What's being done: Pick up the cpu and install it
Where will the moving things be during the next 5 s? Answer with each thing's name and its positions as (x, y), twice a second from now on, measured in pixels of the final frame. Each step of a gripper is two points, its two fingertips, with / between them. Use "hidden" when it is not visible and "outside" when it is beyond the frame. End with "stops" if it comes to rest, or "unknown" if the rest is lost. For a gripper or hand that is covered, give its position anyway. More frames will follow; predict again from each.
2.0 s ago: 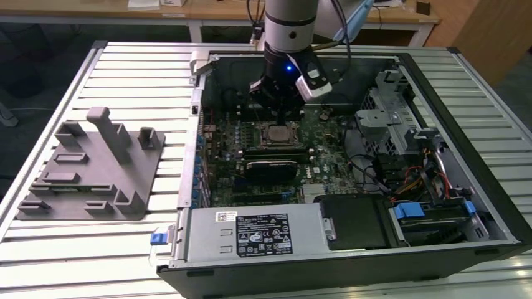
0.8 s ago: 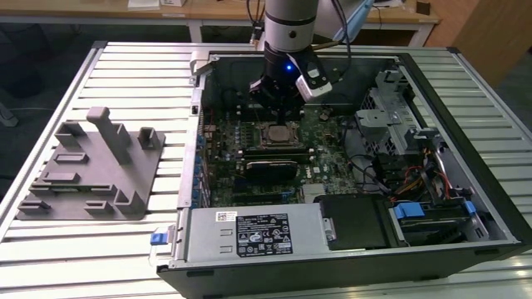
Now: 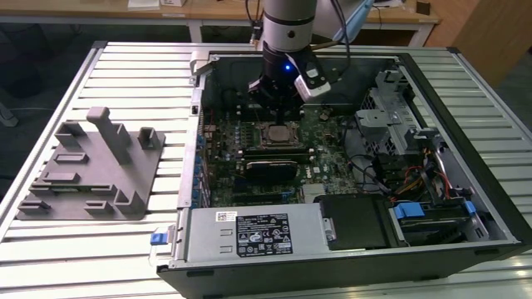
gripper: (279, 122)/(278, 122) (274, 122)/(274, 122) (269, 122)/(269, 122) (263, 122)/(263, 122) (258, 122)/(258, 122) (253, 122)/(253, 122) (249, 121)/(248, 121) (246, 119)/(246, 119) (246, 115)/(246, 115) (246, 110)/(246, 110) (246, 106)/(246, 106)

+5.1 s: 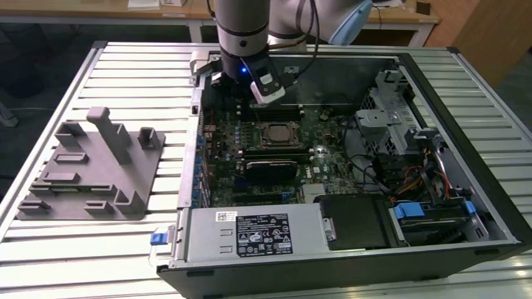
metal CPU socket lever: (255, 114) (257, 113) (261, 112) (264, 112) (267, 113) (270, 114) (273, 115) stops
gripper: (246, 106)/(246, 106) (248, 106)/(248, 106) (254, 106)/(254, 106) (261, 106)/(261, 106) (267, 106)/(267, 106) (269, 106)/(268, 106) (269, 106)/(269, 106) (270, 107)/(270, 107) (273, 108)/(273, 108) (275, 109)/(275, 109) (276, 111)/(276, 111)

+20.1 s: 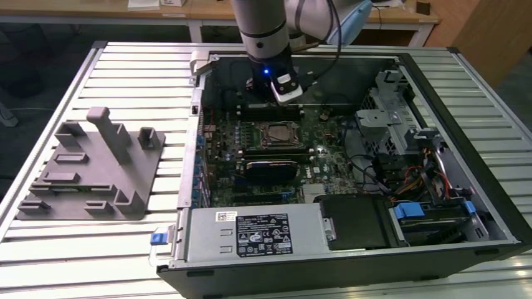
gripper: (282, 111)/(282, 111) (282, 113)/(282, 113) (282, 115)/(282, 115) (282, 117)/(282, 117) (280, 119)/(279, 119) (279, 120)/(279, 120) (279, 121)/(279, 120) (280, 123)/(279, 123) (280, 125)/(280, 125) stops

